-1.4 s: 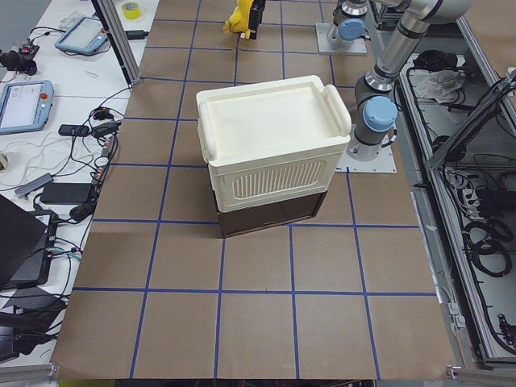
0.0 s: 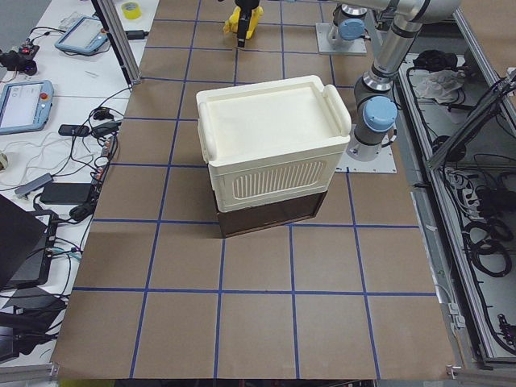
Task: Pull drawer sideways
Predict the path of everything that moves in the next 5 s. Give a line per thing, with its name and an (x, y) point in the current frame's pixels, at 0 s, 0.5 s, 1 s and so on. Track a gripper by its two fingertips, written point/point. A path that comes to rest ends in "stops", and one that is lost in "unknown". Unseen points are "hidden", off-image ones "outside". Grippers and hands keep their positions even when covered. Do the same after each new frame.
black gripper: (241, 47)/(241, 43) (244, 54)/(244, 49) (246, 60)/(246, 56) (248, 71)/(248, 67) (246, 96)/(246, 92) (241, 113)/(241, 108) (243, 123)/(243, 118) (244, 133)/(244, 128) stops

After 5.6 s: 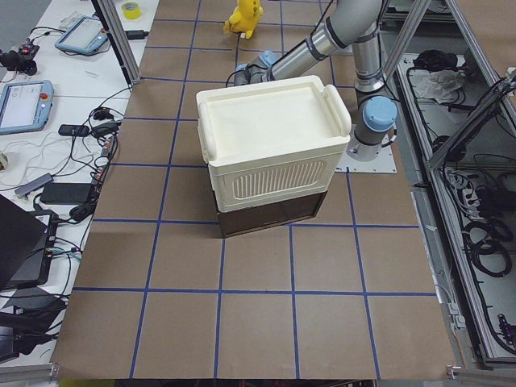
black gripper: (245, 135)/(245, 131) (245, 135)/(245, 132) (245, 134)/(245, 132) (244, 134)/(244, 132) (244, 134)/(244, 132) (244, 133)/(244, 131) (244, 132)/(244, 129) (243, 127)/(243, 124) (242, 122)/(242, 119) (242, 116)/(242, 114) (240, 111)/(240, 109)

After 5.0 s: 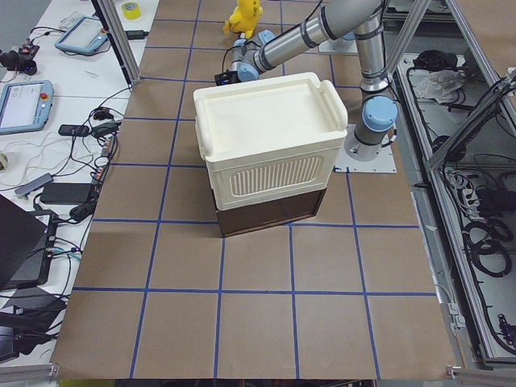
black gripper: (239, 111)/(239, 109) (239, 112)/(239, 109) (239, 112)/(239, 108) (239, 112)/(239, 108) (239, 110)/(239, 105) (240, 102)/(240, 98) (242, 82)/(242, 77) (245, 61)/(245, 57) (248, 54)/(248, 50) (252, 51)/(252, 47) (253, 50)/(253, 46)

